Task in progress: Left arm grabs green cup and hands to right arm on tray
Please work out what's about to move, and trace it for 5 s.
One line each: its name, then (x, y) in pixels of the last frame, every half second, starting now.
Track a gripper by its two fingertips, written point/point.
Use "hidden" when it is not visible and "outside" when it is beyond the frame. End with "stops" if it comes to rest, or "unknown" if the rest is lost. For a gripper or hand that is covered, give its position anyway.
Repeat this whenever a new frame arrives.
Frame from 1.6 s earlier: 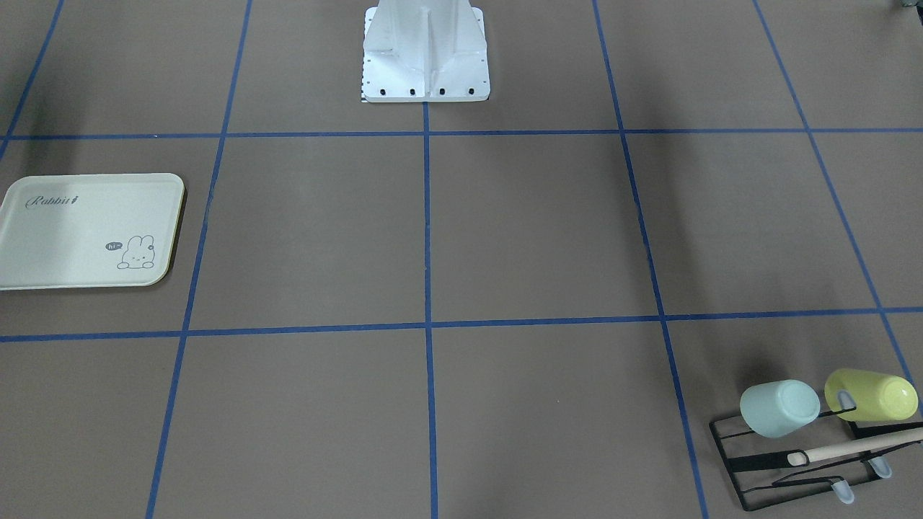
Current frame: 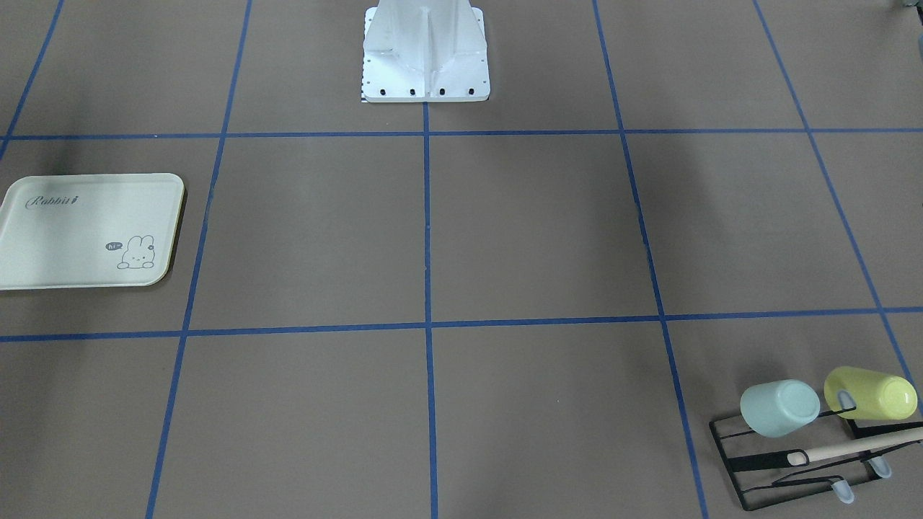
mint green cup: (780, 408) (780, 408) (780, 408) (780, 408) (780, 408) (780, 408) (780, 408) (783, 406) (791, 400) (799, 395) (811, 381)
robot's left gripper: outside outside/(897, 266) (898, 373)/(820, 356) (861, 422)/(784, 409) (847, 429)/(775, 418) (839, 424)/(768, 414) (832, 421)/(763, 411) (830, 419)/(761, 410) (816, 419)/(767, 412) (814, 411)/(765, 402) (858, 391)/(804, 381)
robot's right gripper: outside (30, 234)/outside (52, 236)/outside stops

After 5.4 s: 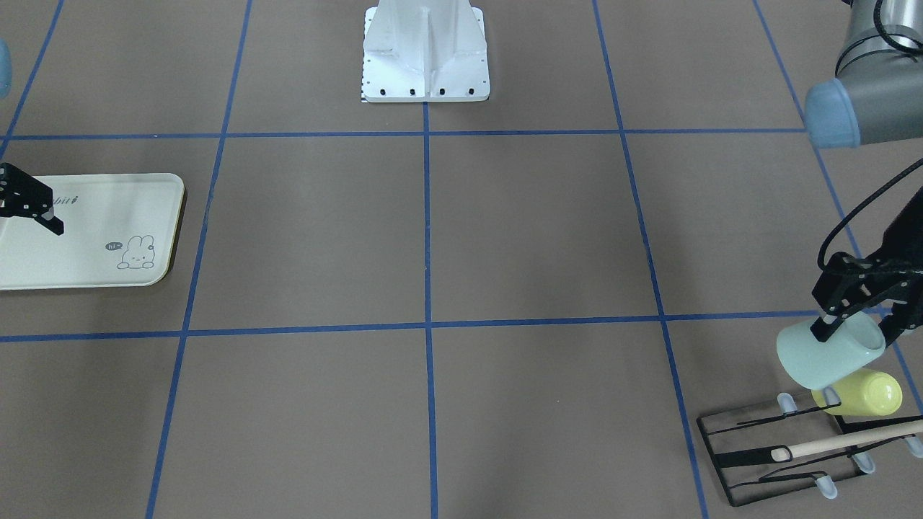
mint green cup: (831, 350) (778, 328) (726, 306) (644, 228) (560, 146) (484, 67) (458, 23) (453, 25) (447, 27) stops
robot's left gripper: (878, 358)/(823, 348) (854, 336)/(808, 331) (758, 304)/(726, 299) (644, 227)/(617, 216) (562, 155)/(536, 137) (514, 84)/(495, 62) (486, 40)/(472, 14) (482, 45)/(467, 21) stops
robot's right gripper: (59, 232)/outside (96, 237)/(35, 260) (169, 242)/(119, 258) (246, 218)/(214, 239) (290, 123)/(278, 169) (337, 19)/(341, 81) outside/(365, 40) outside/(386, 18) outside/(402, 27) outside/(414, 27) outside/(414, 27)

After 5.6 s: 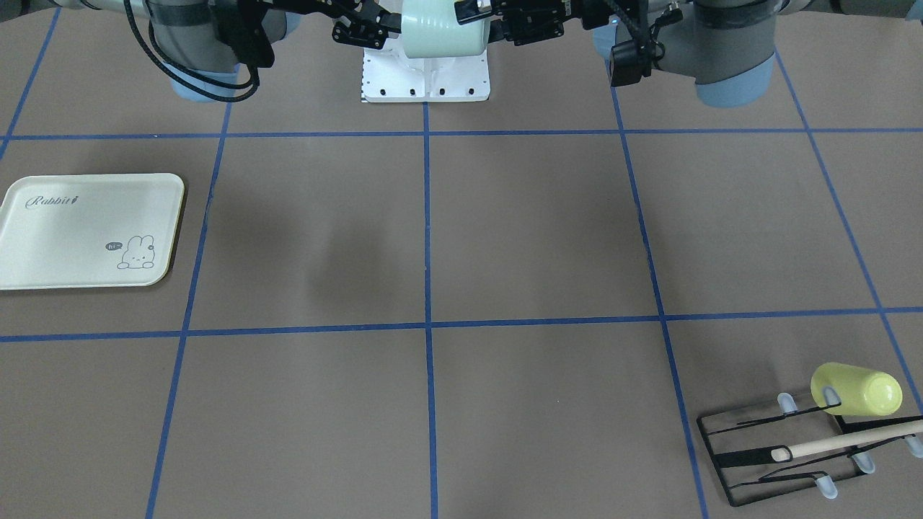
mint green cup: (444, 27) (444, 25) (443, 23) (443, 23) (443, 23) (432, 23) (402, 54) (347, 126) (293, 198) (232, 212) (169, 195)
robot's left gripper: (473, 44)/(457, 23) (472, 43)/(456, 23) (472, 37)/(456, 16) (472, 37)/(457, 16) (472, 38)/(457, 17) (482, 47)/(460, 15) (493, 55)/(469, 21) (526, 92)/(503, 62) (594, 165)/(563, 146) (706, 206)/(666, 189) (826, 219)/(774, 202)
robot's right gripper: outside/(424, 26) outside/(435, 27) outside/(434, 31) outside/(439, 21) outside/(444, 3) outside (415, 10)/(415, 14) (379, 119)/(378, 121) (322, 203)/(320, 204) (243, 203)/(241, 203) (163, 193)/(160, 193)

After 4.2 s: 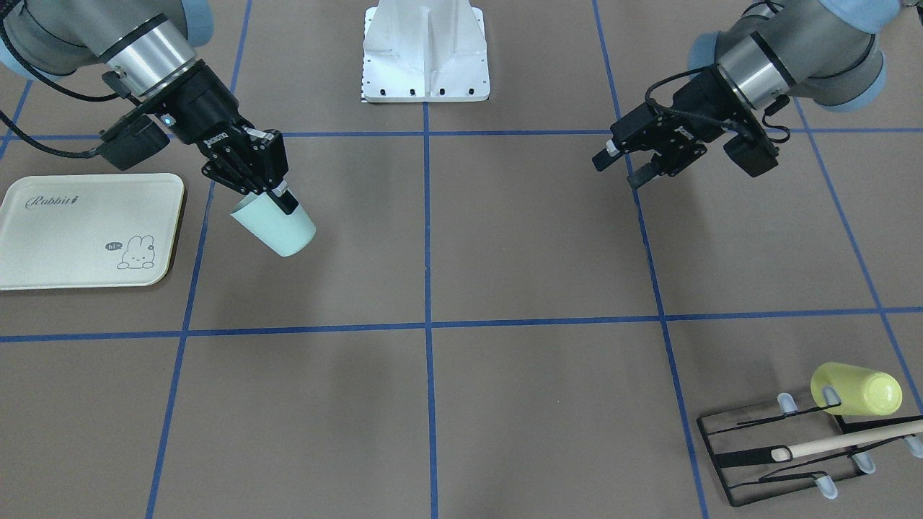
mint green cup: (274, 223) (210, 206) (147, 189) (96, 180) (93, 196) (91, 213) (89, 222) stops
robot's left gripper: (632, 186)/(597, 168) (746, 213)/(703, 197) (861, 216)/(805, 198) outside/(863, 188) outside/(903, 178) outside/(906, 177) outside/(916, 176) outside outside outside outside
robot's right gripper: (294, 212)/(292, 212) (216, 199)/(213, 199) (139, 187)/(136, 187) (121, 177)/(119, 177) (101, 199)/(98, 200) (109, 216)/(74, 221) (82, 207)/(12, 215) outside outside outside outside

